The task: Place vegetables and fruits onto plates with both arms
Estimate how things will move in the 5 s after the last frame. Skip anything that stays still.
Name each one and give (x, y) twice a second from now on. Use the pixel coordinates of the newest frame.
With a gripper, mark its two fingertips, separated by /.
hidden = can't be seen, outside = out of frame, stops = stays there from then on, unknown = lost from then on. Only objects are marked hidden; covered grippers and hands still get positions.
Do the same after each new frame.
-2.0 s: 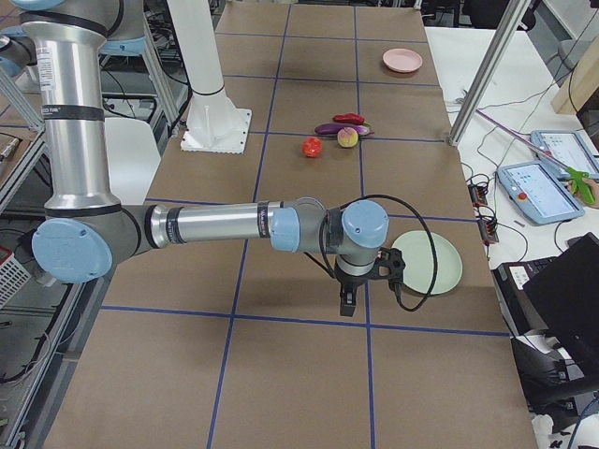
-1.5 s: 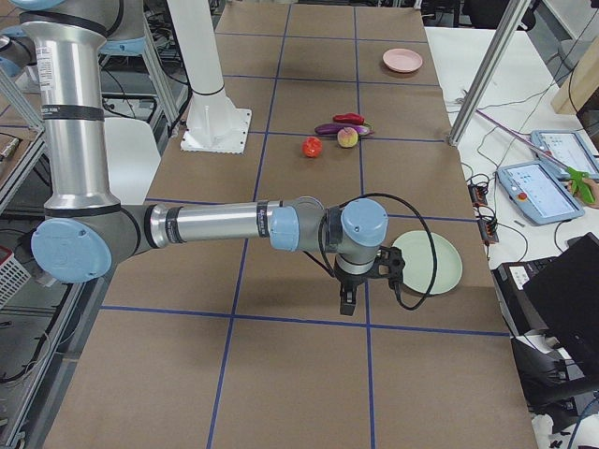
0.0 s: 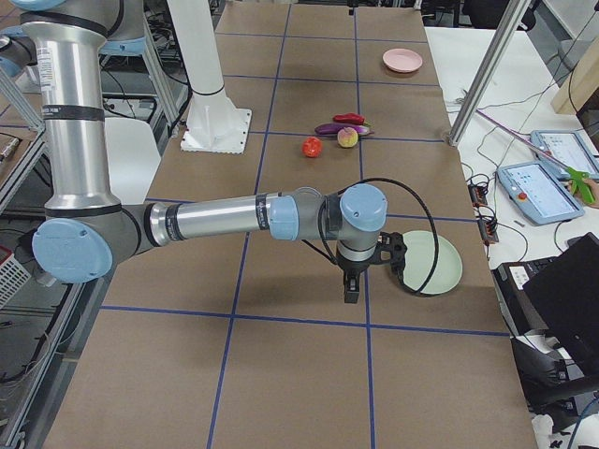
red chili pepper: (349, 119) (349, 119) (349, 119) (349, 119) (349, 119) (349, 119) (349, 119) (349, 118) (356, 109) (363, 99) (369, 84)
robot's left gripper: (355, 10)/(351, 18) (353, 36)/(352, 43) (353, 70)/(355, 80) (355, 101)/(357, 111) (351, 111)/(353, 122) (351, 111)/(353, 122) (351, 112)/(353, 123) (350, 114)/(351, 124) (349, 118)/(350, 124) (358, 108)/(358, 112) (369, 85)/(371, 88)
robot's right gripper: (349, 263)/(350, 296) (351, 258)/(352, 291) (351, 258)/(352, 290) (352, 251)/(352, 283) (352, 250)/(353, 282) (352, 250)/(353, 282) (352, 250)/(353, 282) (352, 250)/(353, 283) (352, 249)/(353, 282) (360, 232)/(360, 264) (369, 197)/(368, 225)

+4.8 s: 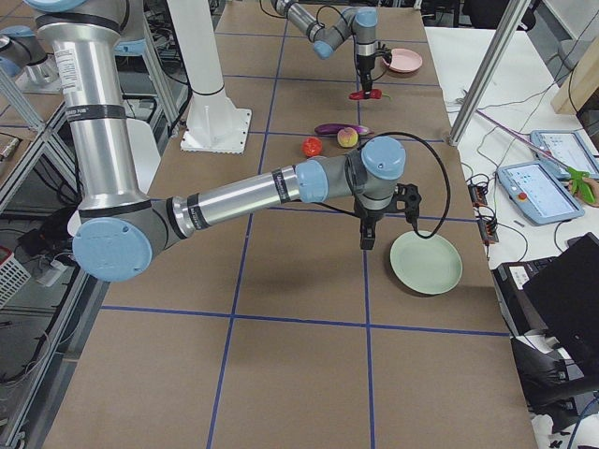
red chili pepper: (366, 94) (372, 72) (377, 53) (379, 43) (380, 39) (381, 37) (381, 37) (381, 37) (381, 37) (386, 39) (394, 41)
red pomegranate: (312, 147) (312, 147) (312, 147) (312, 147) (312, 147) (312, 147) (312, 147) (312, 147) (312, 148) (321, 146) (336, 142)
robot's left gripper: (365, 96)/(366, 100) (371, 73)/(372, 76) (376, 53)/(377, 56) (379, 42)/(379, 46) (379, 40)/(380, 43) (379, 39)/(380, 42) (380, 38)/(380, 42) (380, 39)/(380, 42) (380, 39)/(381, 42) (380, 39)/(381, 43) (391, 41)/(392, 45)
robot's right gripper: (365, 215)/(365, 245) (366, 176)/(366, 202) (345, 147)/(342, 168) (323, 135)/(320, 154) (308, 133)/(306, 150) (307, 135)/(305, 152) (309, 134)/(308, 150) (312, 137)/(310, 153) (313, 139)/(312, 154) (317, 139)/(315, 153) (335, 130)/(332, 145)

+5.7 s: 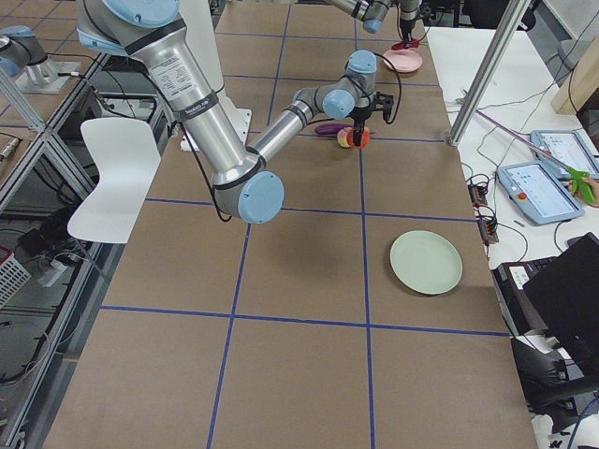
red chili pepper: (405, 45) (404, 53) stops
red pomegranate: (358, 138) (375, 150) (395, 172) (414, 206) (419, 229) (423, 249) (421, 258) (420, 266) stops
robot's left gripper: (404, 44)/(405, 49) (402, 49)/(404, 58) (408, 42)/(410, 55) (409, 41)/(413, 54) (391, 65)/(397, 76) (369, 87)/(374, 98) (355, 99)/(358, 111) (330, 110)/(331, 123) (325, 116)/(324, 130) (327, 120)/(327, 133) (328, 125)/(328, 134)
robot's right gripper: (361, 129)/(358, 145) (376, 140)/(376, 156) (397, 161)/(400, 177) (413, 198)/(420, 214) (420, 224)/(427, 241) (422, 242)/(430, 258) (420, 244)/(429, 264) (422, 230)/(431, 251) (415, 198)/(423, 220) (411, 183)/(418, 206) (408, 173)/(413, 195)

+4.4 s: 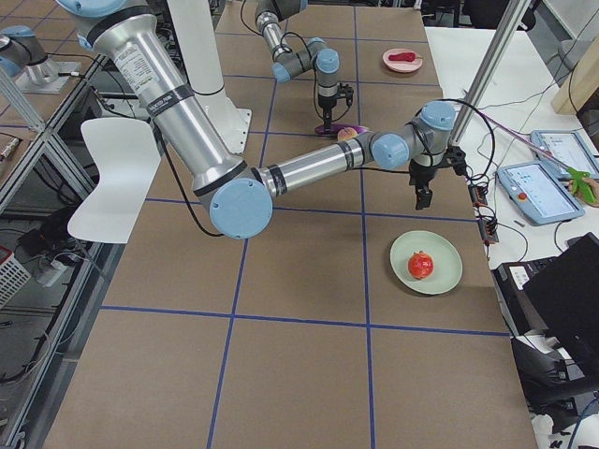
purple eggplant: (342, 129) (347, 121) (353, 114) (364, 100) (380, 80) (397, 59) (407, 46) (409, 44) (408, 46) (407, 50) (407, 54)
yellow-pink peach: (347, 138) (347, 138) (347, 138) (347, 138) (347, 138) (347, 138) (347, 138) (350, 135) (357, 129) (377, 142) (399, 156)
robot's left gripper: (327, 119)/(327, 133) (328, 123)/(328, 134) (333, 122)/(333, 128) (351, 95)/(352, 100) (369, 66)/(371, 71) (385, 52)/(387, 57) (391, 46)/(393, 52) (394, 43)/(396, 48) (393, 45)/(395, 51) (392, 51)/(394, 56) (393, 52)/(395, 59)
robot's right gripper: (412, 185)/(418, 208) (409, 175)/(414, 197) (400, 161)/(404, 183) (384, 142)/(385, 163) (369, 129)/(368, 146) (363, 118)/(362, 134) (353, 124)/(351, 138) (349, 131)/(347, 144) (358, 124)/(355, 136) (377, 117)/(374, 131) (397, 131)/(396, 145)

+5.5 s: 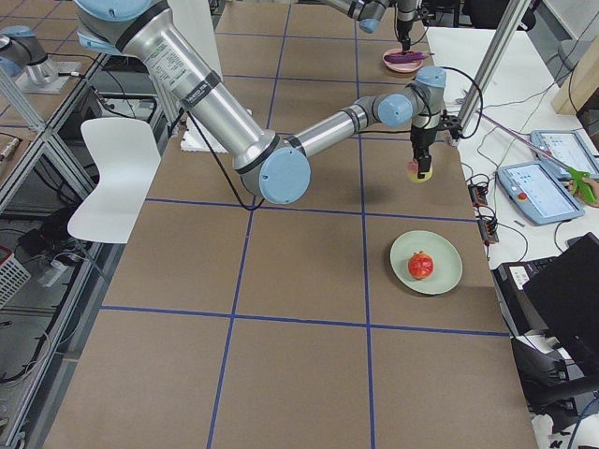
yellow-pink peach: (419, 170) (422, 210) (425, 243) stops
robot's left gripper: (399, 42)/(403, 54) (402, 38)/(406, 50) (403, 37)/(407, 50) (404, 32)/(407, 43) (394, 13)/(392, 23) outside/(374, 7) outside outside stops
robot's right gripper: (416, 164)/(420, 178) (423, 211)/(430, 227) (421, 234)/(428, 250) (418, 209)/(427, 227) (403, 198)/(412, 219) (378, 214)/(382, 239) (355, 235)/(358, 261) (343, 245)/(345, 275) (340, 247)/(339, 278) (335, 254)/(333, 285) (333, 258)/(330, 289)

